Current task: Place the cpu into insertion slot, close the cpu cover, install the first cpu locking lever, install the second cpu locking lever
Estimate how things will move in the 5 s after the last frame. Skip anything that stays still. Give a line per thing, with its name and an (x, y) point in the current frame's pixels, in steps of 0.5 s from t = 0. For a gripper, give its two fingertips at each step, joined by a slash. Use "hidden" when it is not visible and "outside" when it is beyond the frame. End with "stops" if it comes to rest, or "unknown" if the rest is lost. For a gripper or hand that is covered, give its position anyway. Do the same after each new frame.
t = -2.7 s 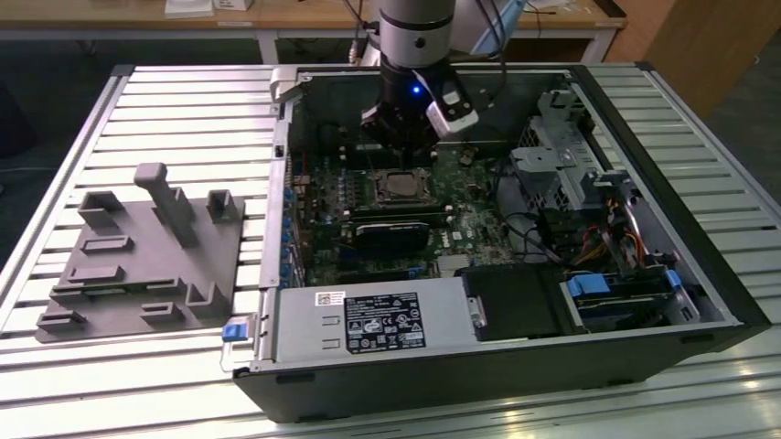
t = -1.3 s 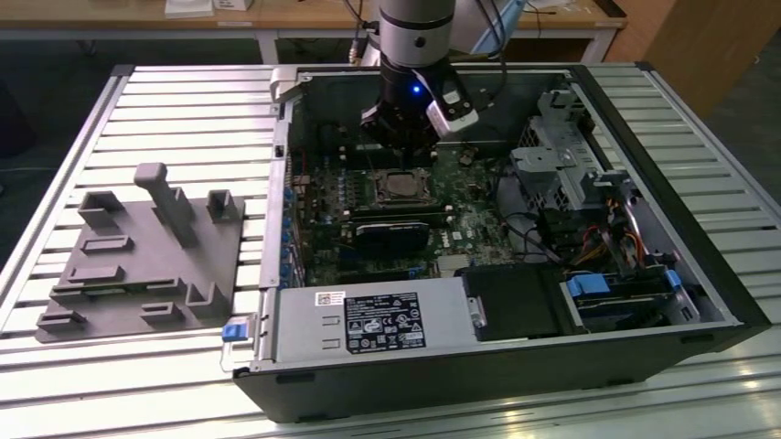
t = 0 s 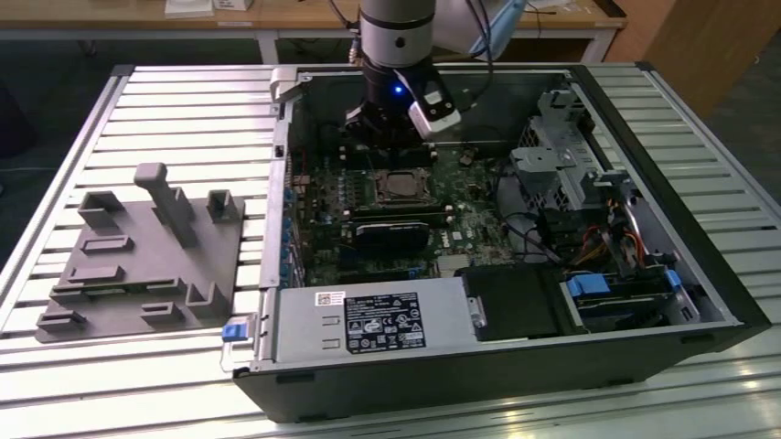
gripper: (395, 173)/(394, 173) (386, 173)/(386, 173) (378, 174)/(378, 174) (372, 174)/(372, 174) (367, 174)/(366, 174) (364, 172)/(363, 172) (361, 165)/(361, 166) (358, 160)/(358, 160) (356, 155)/(356, 155) stops

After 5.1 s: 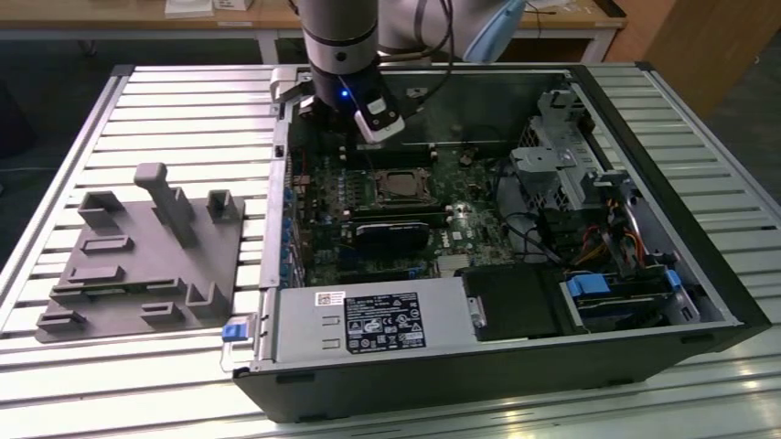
metal cpu locking lever: (366, 156) (369, 155) (373, 154) (377, 154) (395, 161) stops
gripper: (355, 151)/(355, 151) (361, 150)/(361, 150) (368, 150)/(368, 150) (376, 150)/(376, 150) (380, 149)/(380, 149) (380, 149)/(380, 149) (383, 153)/(383, 153) (388, 154)/(387, 154) (391, 155)/(390, 155) (392, 156)/(392, 157) (398, 158)/(398, 158)

